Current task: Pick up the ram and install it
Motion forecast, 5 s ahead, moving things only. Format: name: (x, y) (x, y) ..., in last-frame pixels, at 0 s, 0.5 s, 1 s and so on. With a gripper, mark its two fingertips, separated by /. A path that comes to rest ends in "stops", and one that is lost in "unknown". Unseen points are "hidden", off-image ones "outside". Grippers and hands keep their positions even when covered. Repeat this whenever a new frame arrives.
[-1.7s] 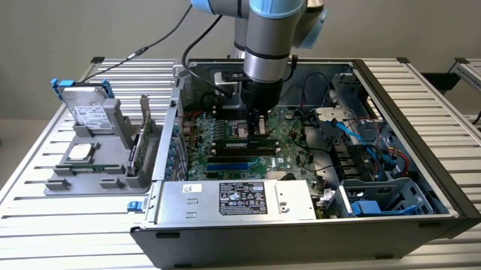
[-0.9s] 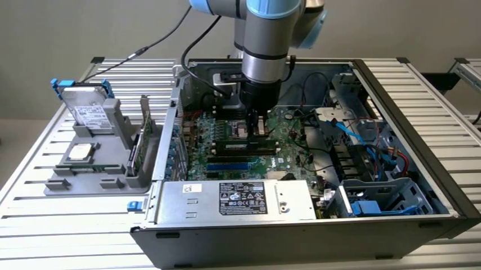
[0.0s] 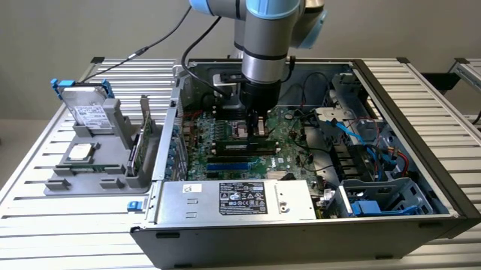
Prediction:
gripper: (251, 147)/(251, 148) (251, 147)/(251, 148) (251, 147)/(251, 149) (251, 148)/(251, 149) (251, 148)/(251, 149) (251, 148)/(251, 149) (251, 148)/(251, 149) (250, 146)/(251, 151) (250, 143)/(252, 152) (250, 137)/(253, 148) (250, 136)/(253, 146)

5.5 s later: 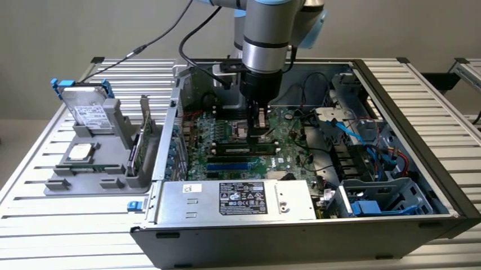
gripper: (251, 140)/(252, 143) (251, 141)/(251, 142) (251, 141)/(251, 142) (251, 141)/(251, 142) (252, 141)/(252, 142) (257, 142)/(257, 142) (260, 142)/(260, 142) stops

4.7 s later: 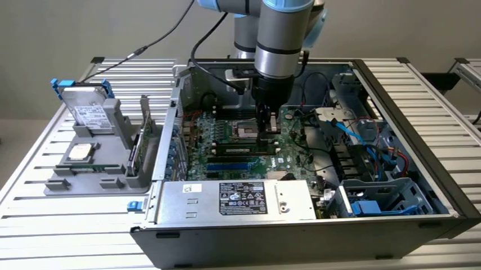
gripper: (261, 145)/(261, 145) (261, 145)/(261, 145) (261, 146)/(261, 146) (261, 144)/(261, 144) (256, 144)/(256, 144) (250, 144)/(250, 144) (245, 143)/(245, 143) (242, 143)/(242, 143) stops

